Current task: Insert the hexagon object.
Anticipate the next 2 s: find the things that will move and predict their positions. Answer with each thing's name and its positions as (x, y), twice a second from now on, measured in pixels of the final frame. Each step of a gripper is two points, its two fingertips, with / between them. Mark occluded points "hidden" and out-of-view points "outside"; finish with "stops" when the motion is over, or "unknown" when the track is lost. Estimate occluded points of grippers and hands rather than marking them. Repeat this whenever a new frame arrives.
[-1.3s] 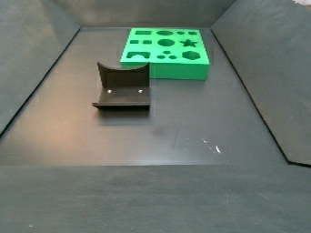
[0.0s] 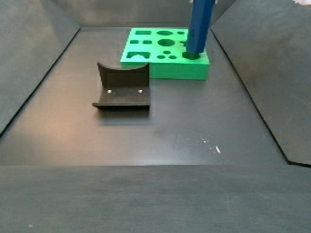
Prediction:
blue hexagonal peg: (200, 20) (196, 26) (198, 28) (199, 32) (198, 37)
robot gripper: (191, 3)/(215, 4) (187, 9)/(211, 10) (189, 14)/(212, 15) (190, 22)/(212, 23) (188, 29)/(209, 30)

